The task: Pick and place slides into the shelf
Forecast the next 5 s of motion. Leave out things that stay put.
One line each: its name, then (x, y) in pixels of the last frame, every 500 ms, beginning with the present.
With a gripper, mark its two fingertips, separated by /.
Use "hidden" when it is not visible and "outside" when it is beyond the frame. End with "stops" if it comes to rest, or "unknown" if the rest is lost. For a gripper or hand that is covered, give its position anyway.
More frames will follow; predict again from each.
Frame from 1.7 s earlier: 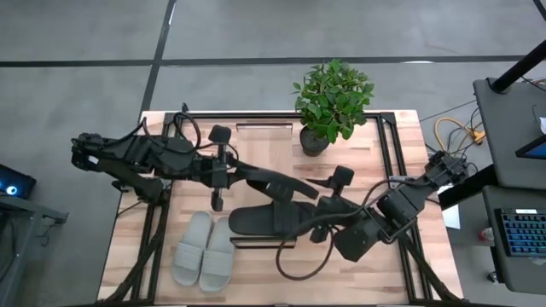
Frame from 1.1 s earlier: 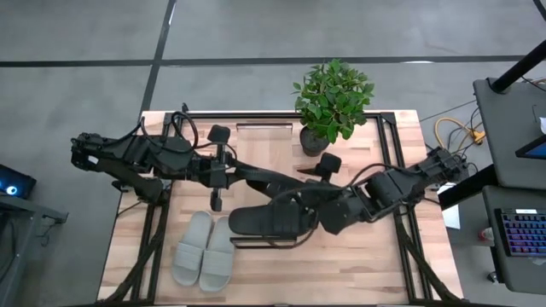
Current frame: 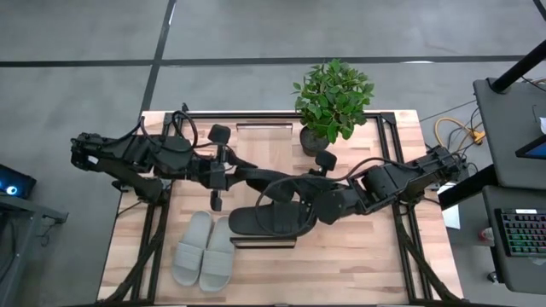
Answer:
black slide sandal: (276, 183) (284, 172) (287, 190) (282, 249) (289, 242) (304, 192) (317, 149) (323, 140) stops
robot's left gripper: (256, 167)/(255, 174) (240, 132)/(243, 153) (221, 126)/(226, 147) (221, 125)/(226, 146) (225, 128)/(229, 149) (230, 130)/(234, 150) (232, 132)/(237, 149) (249, 149)/(252, 158) (260, 159)/(264, 160) (271, 168)/(274, 166) (280, 165)/(281, 161)
robot's right gripper: (290, 183)/(291, 178) (293, 175)/(295, 171) (297, 189)/(299, 184) (286, 247)/(286, 241) (303, 237)/(303, 231) (296, 186)/(296, 181) (308, 153)/(308, 149) stops

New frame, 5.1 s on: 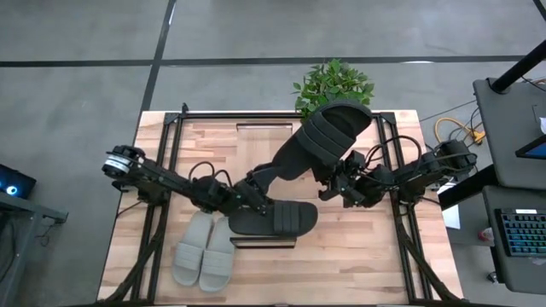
black slide sandal: (322, 140) (321, 140) (318, 138) (309, 128) (287, 112) (274, 116) (281, 159) (281, 200) (276, 218) (273, 239) (278, 243)
robot's left gripper: (282, 166)/(284, 161) (287, 159)/(289, 157) (287, 155)/(287, 155) (281, 150)/(281, 150) (264, 135)/(265, 135) (253, 137)/(254, 139) (253, 169)/(253, 172) (246, 203)/(245, 206) (243, 207)/(242, 210) (237, 226)/(235, 229) (247, 231)/(246, 233)
robot's right gripper: (308, 149)/(308, 146) (305, 150)/(305, 147) (304, 151)/(305, 148) (304, 156)/(305, 145) (299, 170)/(301, 157) (309, 181)/(310, 165) (329, 215)/(329, 196) (337, 238)/(340, 220) (327, 239)/(333, 223) (331, 236)/(335, 221) (323, 237)/(325, 218)

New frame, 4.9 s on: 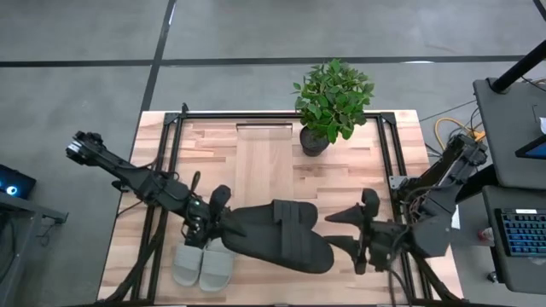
black slide sandal: (278, 246) (278, 235) (276, 223) (274, 219) (275, 221) (276, 224) (276, 224) (278, 220) (281, 213) (284, 206) (295, 197)
robot's left gripper: (245, 234)/(243, 236) (248, 227)/(247, 230) (237, 211)/(237, 214) (239, 213)/(238, 216) (238, 215)/(237, 218) (240, 220)/(239, 223) (240, 220)/(239, 223) (240, 220)/(239, 223) (241, 215)/(240, 221) (245, 198)/(244, 211) (228, 179)/(227, 200)
robot's right gripper: (324, 238)/(326, 221) (324, 229)/(325, 209) (337, 252)/(336, 233) (326, 246)/(329, 234) (324, 244)/(327, 231) (322, 244)/(325, 230) (312, 238)/(314, 223) (310, 235)/(310, 229) (309, 230)/(309, 228) (311, 220)/(312, 218) (320, 209)/(321, 208)

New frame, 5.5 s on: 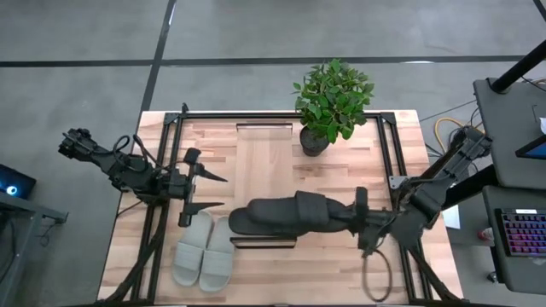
black slide sandal: (301, 211) (299, 197) (293, 177) (290, 171) (289, 173) (288, 176) (283, 182) (280, 185) stops
robot's right gripper: (327, 217)/(327, 215) (325, 198)/(324, 197) (319, 177)/(318, 176) (311, 169)/(311, 168) (312, 172)/(312, 171) (310, 179)/(309, 178) (306, 186)/(305, 186) stops

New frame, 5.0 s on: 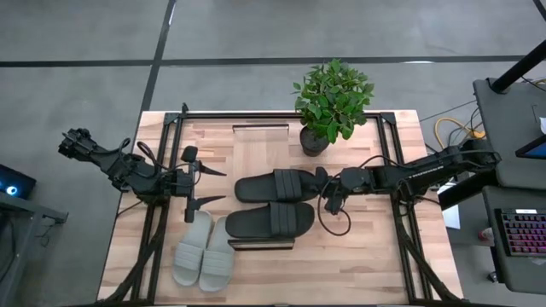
robot's left gripper: (225, 175)/(225, 194) (225, 175)/(225, 194) (225, 175)/(225, 194) (225, 175)/(225, 194) (225, 176)/(225, 195) (225, 176)/(225, 194) (223, 163)/(225, 181) (221, 158)/(225, 176) (217, 176)/(217, 193) (199, 211)/(198, 225) (188, 228)/(188, 241)
robot's right gripper: (302, 187)/(301, 187) (302, 189)/(300, 187) (303, 183)/(300, 179) (306, 183)/(303, 178) (311, 170)/(307, 164) (329, 151)/(328, 143) (331, 156)/(337, 143) (328, 187)/(326, 172) (317, 206)/(315, 191) (312, 208)/(309, 193) (311, 208)/(309, 193)

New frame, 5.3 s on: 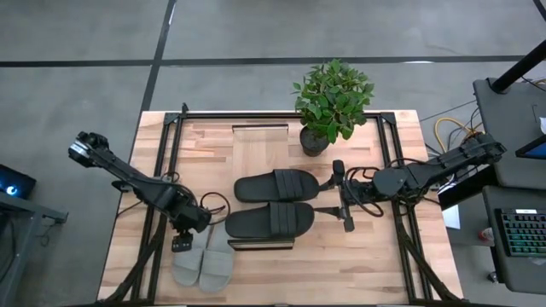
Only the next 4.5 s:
gray slide sandal: (192, 249) (191, 249) (191, 250) (191, 250) (190, 250) (186, 247) (180, 241) (177, 228) (175, 216) (184, 210)
robot's left gripper: (188, 231)/(187, 244) (191, 239)/(189, 249) (187, 240)/(185, 251) (189, 244)/(186, 254) (184, 244)/(183, 253) (181, 250)/(181, 250) (170, 243)/(170, 243) (166, 236)/(166, 236) (168, 224)/(168, 224) (175, 221)/(175, 221)
robot's right gripper: (311, 208)/(309, 193) (311, 208)/(309, 193) (311, 208)/(309, 193) (311, 208)/(309, 193) (311, 208)/(309, 193) (311, 208)/(309, 193) (311, 208)/(309, 193) (311, 208)/(309, 192) (311, 208)/(309, 192) (308, 197)/(307, 181)

